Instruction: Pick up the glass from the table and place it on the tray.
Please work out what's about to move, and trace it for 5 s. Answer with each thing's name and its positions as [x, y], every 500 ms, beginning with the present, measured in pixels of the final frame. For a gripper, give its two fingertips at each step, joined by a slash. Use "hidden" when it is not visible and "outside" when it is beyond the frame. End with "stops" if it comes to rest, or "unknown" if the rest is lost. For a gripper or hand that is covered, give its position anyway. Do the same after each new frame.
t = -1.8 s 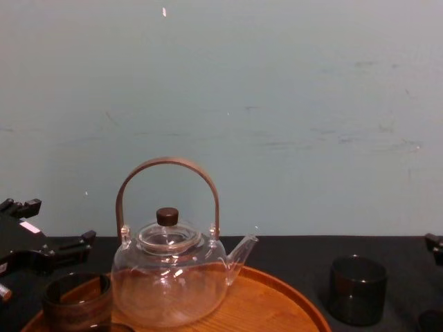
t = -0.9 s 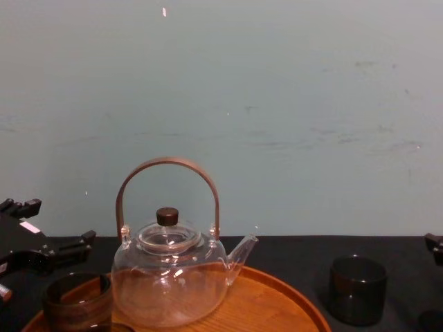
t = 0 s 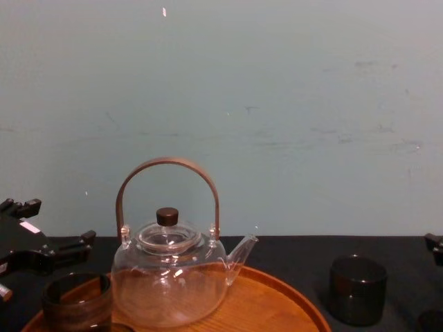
dark smoked glass cup: [442, 331] [442, 331] [442, 331] [442, 331] [442, 331] [442, 331] [442, 331] [442, 331] [442, 331] [434, 331] [408, 331]
right gripper: [428, 241]/[442, 228] [421, 247]/[442, 232] [430, 282]/[442, 262] [436, 303]/[442, 280] outside outside outside outside outside outside outside

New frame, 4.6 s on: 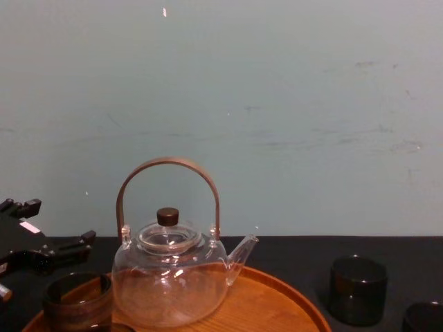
dark smoked glass cup: [432, 331] [402, 331] [372, 331] [342, 331] [271, 331] [218, 331] [201, 331] stops
right gripper: outside outside outside [322, 331]/[361, 315] [250, 331]/[286, 321] [196, 331]/[230, 328] [180, 331]/[214, 331] [178, 331]/[213, 331] [174, 331]/[219, 326] [190, 330]/[239, 294] [244, 317]/[296, 260]

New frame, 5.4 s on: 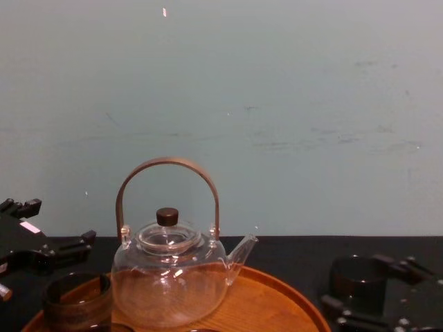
right gripper: [325, 304]/[376, 263] [350, 299]/[400, 269] [363, 294]/[412, 273] [351, 293]/[399, 274] [350, 293]/[397, 275] [337, 288]/[382, 270] [327, 283]/[369, 266] stops

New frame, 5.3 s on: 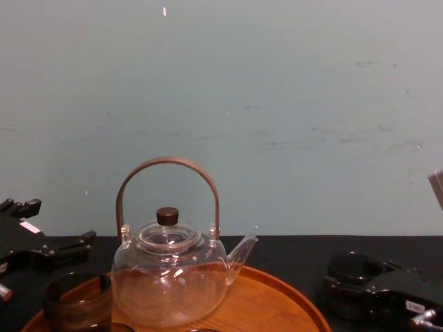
dark smoked glass cup: [354, 287] [342, 278] [323, 264] [282, 275] [264, 286] [261, 290] [259, 294] stops
right gripper: [327, 282]/[366, 267] [315, 275]/[354, 257] [296, 262]/[335, 241] [256, 274]/[293, 250] [237, 287]/[274, 263] [234, 293]/[272, 268] [230, 299]/[270, 273] [229, 302]/[269, 275] [235, 289]/[275, 262] [256, 261]/[296, 235] [313, 236]/[355, 219]

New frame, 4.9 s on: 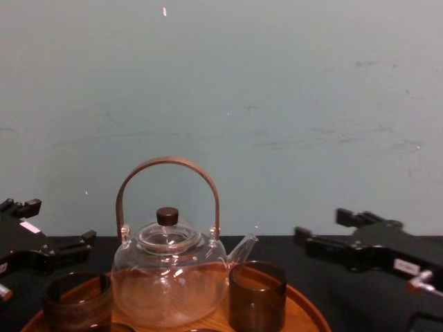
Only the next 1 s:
right gripper: [298, 235]/[339, 216] [374, 240]/[419, 227] [392, 244]/[439, 231]

